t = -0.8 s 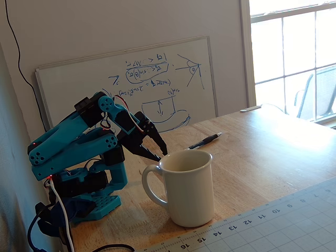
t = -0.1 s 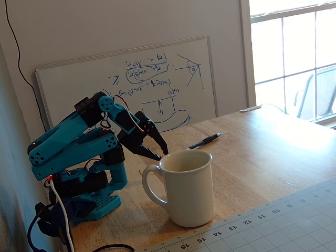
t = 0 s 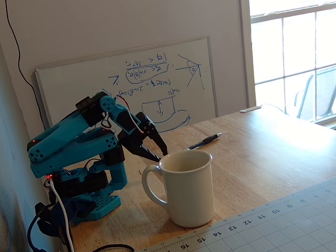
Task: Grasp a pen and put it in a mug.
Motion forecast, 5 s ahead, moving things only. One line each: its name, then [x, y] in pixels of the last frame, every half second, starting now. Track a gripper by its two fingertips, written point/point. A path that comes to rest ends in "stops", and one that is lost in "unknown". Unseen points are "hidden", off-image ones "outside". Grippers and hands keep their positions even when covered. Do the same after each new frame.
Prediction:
blue and black pen: [203, 142] [203, 142] [203, 142] [203, 142] [201, 142] [201, 139] [207, 123] [213, 108] [210, 84] [191, 78] [183, 101]
gripper: [164, 162]/[166, 160] [166, 135]/[172, 133] [183, 131]/[200, 136] [192, 137]/[206, 143] [191, 147]/[202, 152] [193, 147]/[196, 148] [201, 124]/[205, 124] [215, 111]/[218, 106] [221, 76]/[219, 75] [197, 64]/[198, 64] [182, 96]/[185, 96]

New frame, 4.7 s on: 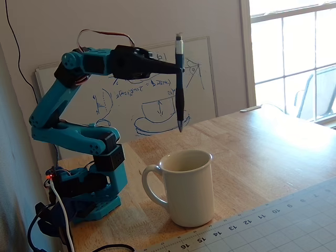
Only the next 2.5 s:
blue and black pen: [180, 82] [184, 114] [189, 145] [193, 176] stops
gripper: [184, 69]/[186, 70] [185, 107]/[188, 107] [186, 123]/[191, 121] [196, 123]/[200, 115] [190, 133]/[192, 130] [171, 161]/[172, 160]

